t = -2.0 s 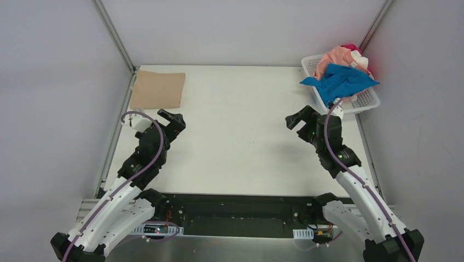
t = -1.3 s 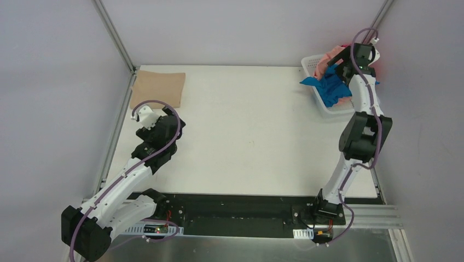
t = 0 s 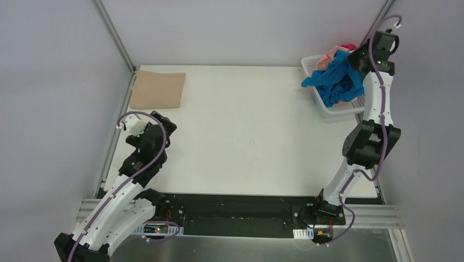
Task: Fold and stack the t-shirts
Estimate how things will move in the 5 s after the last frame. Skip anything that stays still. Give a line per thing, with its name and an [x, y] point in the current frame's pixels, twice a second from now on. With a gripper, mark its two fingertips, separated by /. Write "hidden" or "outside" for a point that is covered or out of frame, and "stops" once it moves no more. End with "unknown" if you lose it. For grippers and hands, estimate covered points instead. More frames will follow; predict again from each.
blue t-shirt: [336, 80] [327, 60] [253, 89] [235, 128] [239, 132] [239, 133] [239, 133] [234, 136] [235, 132] [236, 125] [236, 97]
robot's left gripper: [149, 133]/[166, 118] [151, 135]/[169, 120] [148, 143]/[166, 129] [148, 150]/[167, 136] [168, 164]/[185, 153] [185, 161]/[196, 155] [200, 156]/[200, 155] [198, 166]/[199, 166] [200, 168]/[201, 168] [191, 132]/[192, 132] [165, 72]/[166, 72]
robot's right gripper: [347, 58]/[347, 58] [335, 26]/[335, 26] [248, 42]/[248, 42] [282, 105]/[301, 111] [270, 128]/[288, 135] [250, 154]/[268, 157] [250, 157]/[269, 160] [241, 166]/[260, 164] [244, 169]/[256, 167] [270, 127]/[270, 127] [296, 60]/[296, 60]

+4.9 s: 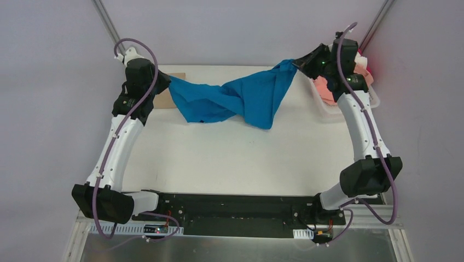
blue t-shirt: [237, 98] [226, 92] [239, 143] [243, 141] stops
robot's left gripper: [167, 76]/[168, 75] [122, 70]/[123, 69] [125, 86]/[125, 85] [165, 128]/[165, 127] [165, 136]/[166, 136] stops
robot's right gripper: [293, 63]/[293, 63] [315, 55]/[315, 55] [322, 64]/[322, 64] [287, 96]/[300, 105] [277, 142]/[293, 152] [267, 164]/[279, 171] [270, 166]/[282, 173] [269, 167]/[278, 172] stops

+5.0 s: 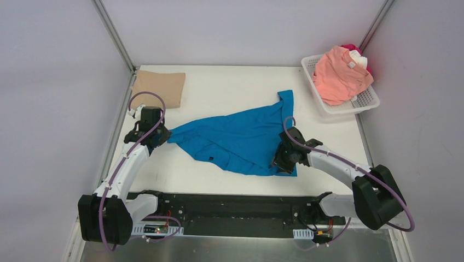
robot's right gripper: [270, 167]/[277, 171] [273, 168]/[278, 170] [277, 170]/[278, 171] [280, 158]/[280, 158] [277, 158]/[285, 161] [273, 170]/[281, 173] [275, 171]/[276, 171] [280, 166]/[282, 167] [269, 169]/[276, 168] [271, 169]/[280, 162] [270, 172]/[278, 164]

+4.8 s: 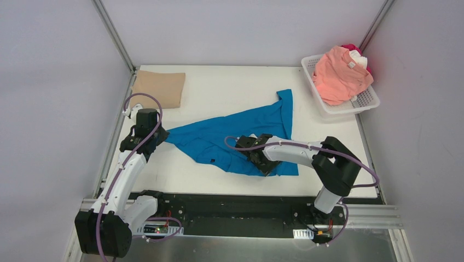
robot's left gripper: [163, 133]/[164, 133] [163, 133]/[164, 133] [162, 133]/[162, 133] [161, 133]/[161, 133] [159, 133]/[159, 133] [159, 133]/[159, 133] [159, 133]/[159, 133] [156, 134]/[157, 134] [145, 128]/[146, 128] [138, 130]/[139, 129] [138, 129]/[138, 129]
robot's right gripper: [271, 171]/[279, 163] [269, 166]/[277, 159] [273, 161]/[281, 154] [280, 161]/[288, 154] [283, 163]/[290, 157] [251, 162]/[257, 156] [269, 157]/[276, 152] [279, 152]/[287, 148] [272, 157]/[280, 152] [269, 160]/[276, 156] [267, 161]/[268, 160]

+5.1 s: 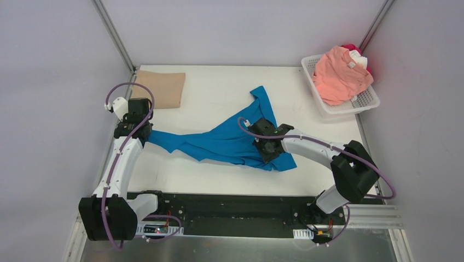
blue t-shirt: [236, 138] [236, 140] [234, 140] [228, 135] [233, 123] [229, 141] [228, 145] [233, 141] [235, 143] [235, 143] [241, 151]
robot's left gripper: [138, 129]/[138, 129] [139, 128]/[140, 128] [140, 127]/[140, 127] [141, 119]/[141, 119] [110, 81]/[110, 81] [47, 88]/[47, 88] [122, 45]/[123, 44] [172, 68]/[185, 62] [187, 78]/[206, 73] [186, 126]/[204, 119] [186, 149]/[204, 140]
robot's right gripper: [267, 161]/[268, 160] [264, 163]/[267, 161] [264, 161]/[265, 161] [276, 136]/[276, 136] [316, 82]/[316, 82] [367, 93]/[367, 93] [331, 79]/[331, 79] [297, 86]/[309, 86] [284, 90]/[305, 94] [268, 128]/[285, 136] [281, 135]/[296, 147]

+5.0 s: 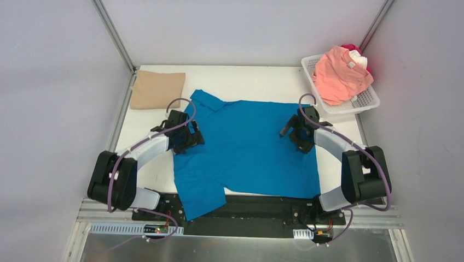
robot's left gripper: [186, 150]/[204, 142] [193, 128]/[210, 119] [209, 108]/[225, 99] [213, 105]/[228, 95] [213, 106]/[228, 96] [213, 110]/[227, 100] [219, 96]/[233, 87] [224, 71]/[238, 63] [214, 95]/[230, 87] [215, 105]/[231, 97] [215, 105]/[230, 97]
robot's right gripper: [282, 136]/[298, 148] [281, 133]/[299, 144] [265, 135]/[282, 143] stops

